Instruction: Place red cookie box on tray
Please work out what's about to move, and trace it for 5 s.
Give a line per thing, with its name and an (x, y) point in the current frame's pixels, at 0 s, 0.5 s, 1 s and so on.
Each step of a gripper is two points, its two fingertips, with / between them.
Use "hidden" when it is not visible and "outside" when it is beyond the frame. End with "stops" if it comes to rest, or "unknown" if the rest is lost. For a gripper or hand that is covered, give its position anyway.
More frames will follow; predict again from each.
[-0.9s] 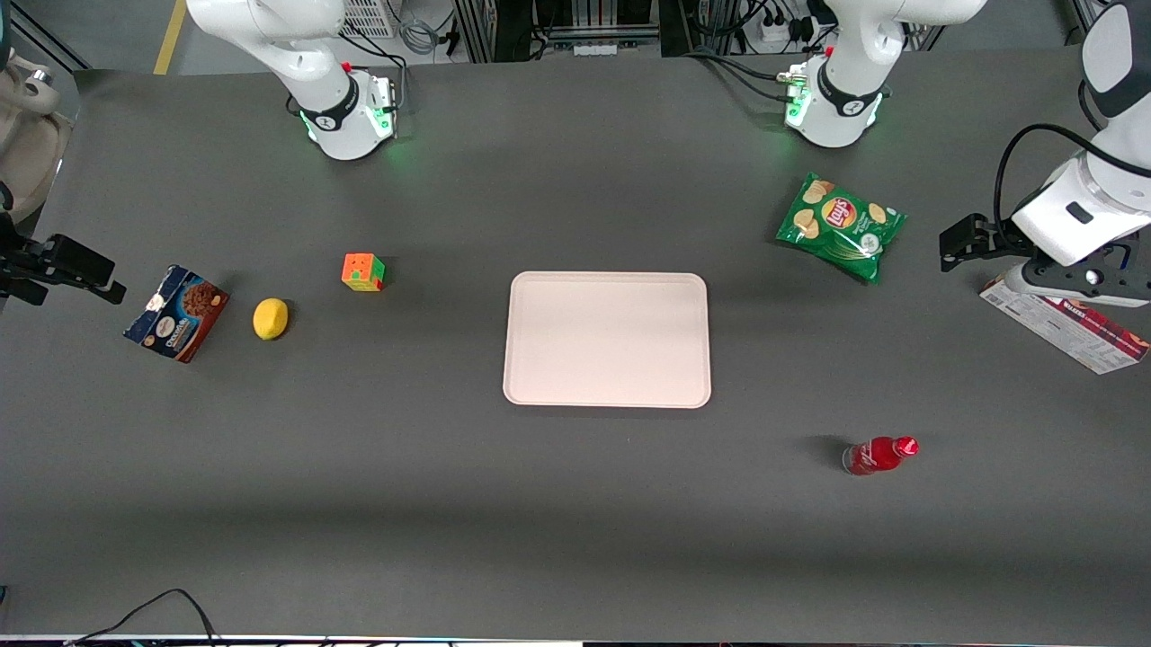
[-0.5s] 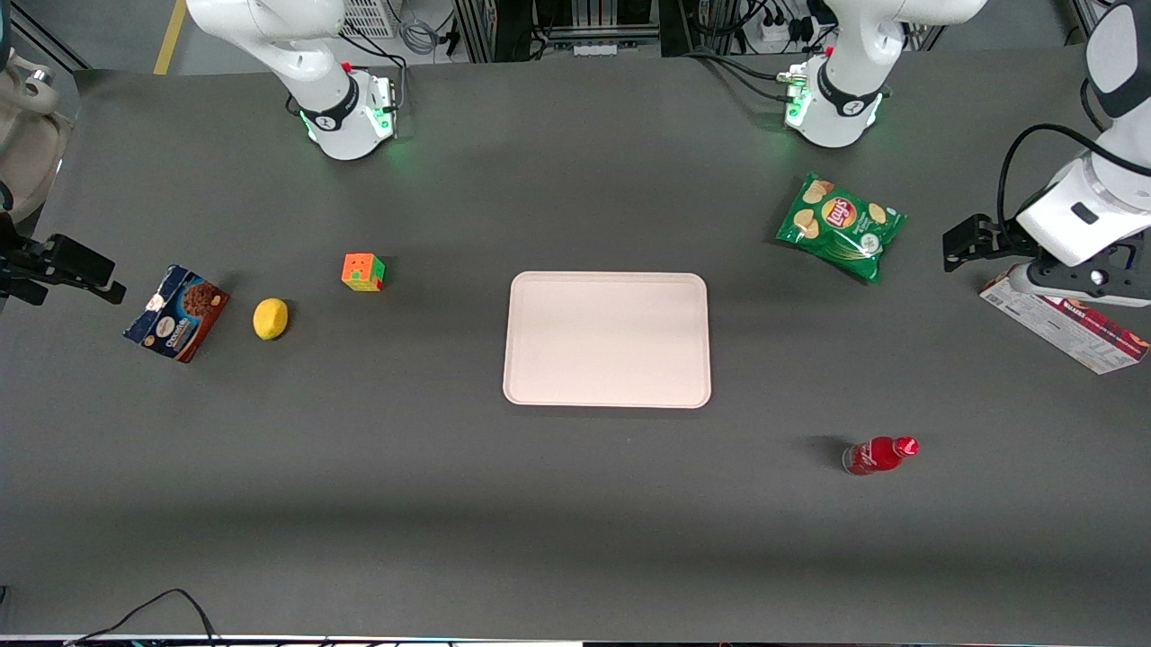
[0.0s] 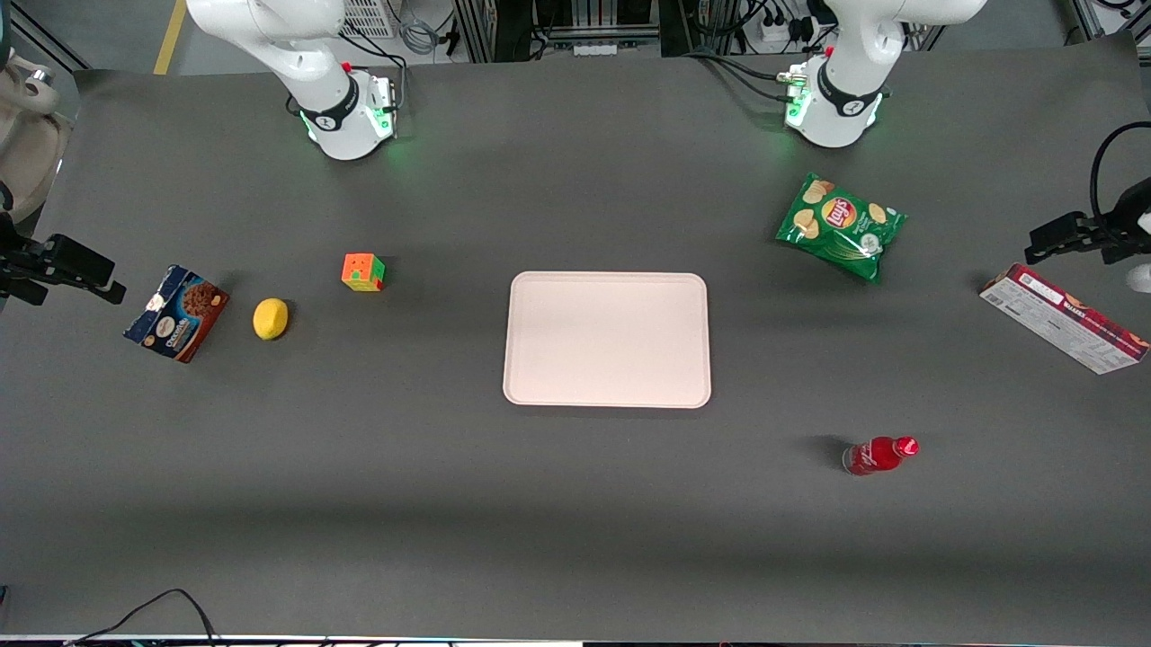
red cookie box: (1065, 318) (1065, 318) (1065, 318) (1065, 318) (1065, 318) (1065, 318) (1065, 318) (1061, 323) (1035, 330) (1009, 337) (899, 322)
gripper: (1028, 258)/(1100, 257) (1079, 272)/outside (1106, 276)/outside (1087, 291)/(1140, 271) (1061, 312)/(1103, 291) (1051, 321)/(1090, 298) (1051, 329)/(1085, 310) (1052, 328)/(1067, 321) (1052, 336)/(1067, 330) (1024, 341)/(1041, 339) (880, 320)/(901, 321)

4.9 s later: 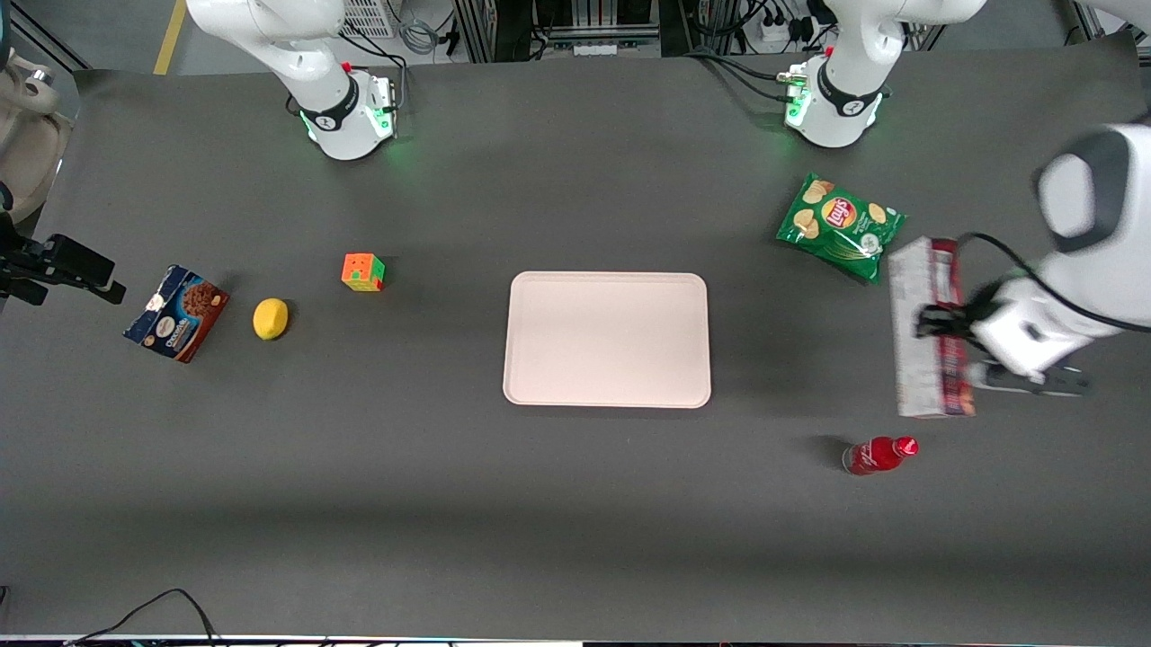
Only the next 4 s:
red cookie box: (932, 327) (761, 299) (702, 328) (687, 325) (681, 326) (682, 333) stops
gripper: (917, 331)/(937, 333) (744, 298)/(765, 298) (689, 331)/(708, 331) (669, 325)/(685, 325) (667, 327)/(684, 328) (669, 332)/(691, 333) (663, 340)/(711, 340) (677, 344)/(729, 342) (784, 326)/(846, 323)

